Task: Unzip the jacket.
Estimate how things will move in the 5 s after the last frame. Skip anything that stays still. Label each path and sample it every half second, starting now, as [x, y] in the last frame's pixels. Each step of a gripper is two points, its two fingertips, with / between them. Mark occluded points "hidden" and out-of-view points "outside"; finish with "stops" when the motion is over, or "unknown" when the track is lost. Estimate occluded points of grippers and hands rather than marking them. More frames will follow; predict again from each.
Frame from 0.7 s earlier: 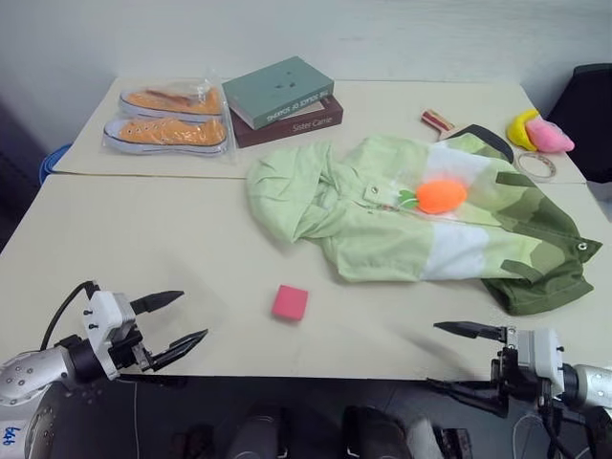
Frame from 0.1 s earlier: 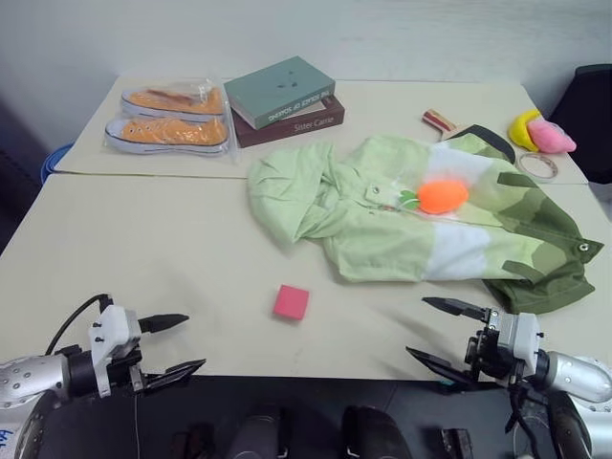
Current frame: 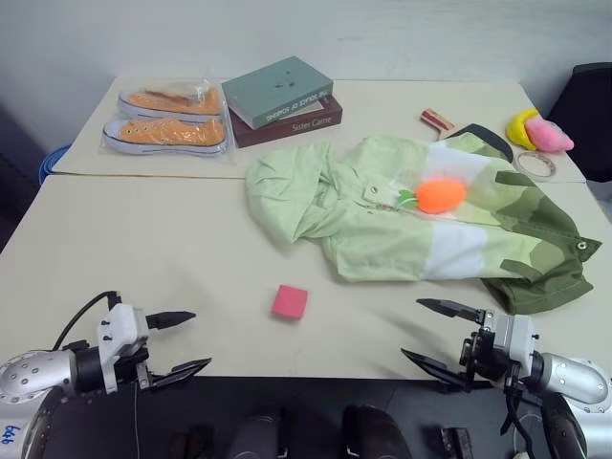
pink foam block: [290, 302] [267, 282] [245, 261] [103, 261] [84, 277] [91, 279] [101, 273] stops
green hooded jacket: [421, 216] [421, 216] [421, 216] [421, 216] [421, 216] [421, 216] [425, 215] [393, 242] [358, 272] [352, 286] [352, 288]
orange plush carrot zipper charm: [436, 196] [436, 196] [436, 196] [436, 196] [436, 196] [436, 196] [440, 196] [408, 220] [373, 249] [364, 265] [369, 266]
left gripper: [197, 315]/[212, 360] [213, 288]/[231, 316] [229, 262]/[251, 272] [88, 264]/[123, 258] [34, 216]/[87, 218] [247, 217]/[265, 253] [351, 233]/[349, 265] [314, 276]/[313, 299] [264, 320]/[265, 340] [262, 322]/[259, 356] [272, 264]/[277, 315]
right gripper: [416, 301]/[401, 349] [397, 286]/[382, 337] [379, 271]/[362, 325] [344, 256]/[328, 308] [389, 254]/[369, 302] [461, 256]/[429, 295] [499, 259]/[454, 291] [505, 252]/[461, 285] [486, 242]/[452, 281] [402, 234]/[392, 283] [368, 246]/[366, 282]

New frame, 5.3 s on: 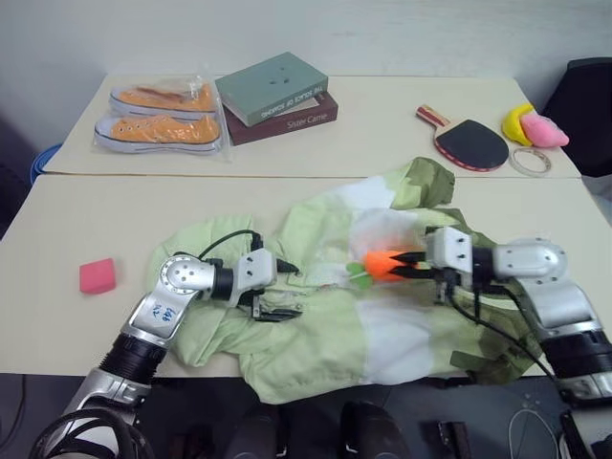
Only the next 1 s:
orange plush carrot zipper charm: [382, 268] [525, 285] [608, 259]
left gripper: [299, 270]/[302, 313] [284, 261]/[295, 299] [279, 259]/[291, 296]
right gripper: [389, 257]/[387, 272] [535, 276]/[527, 288] outside

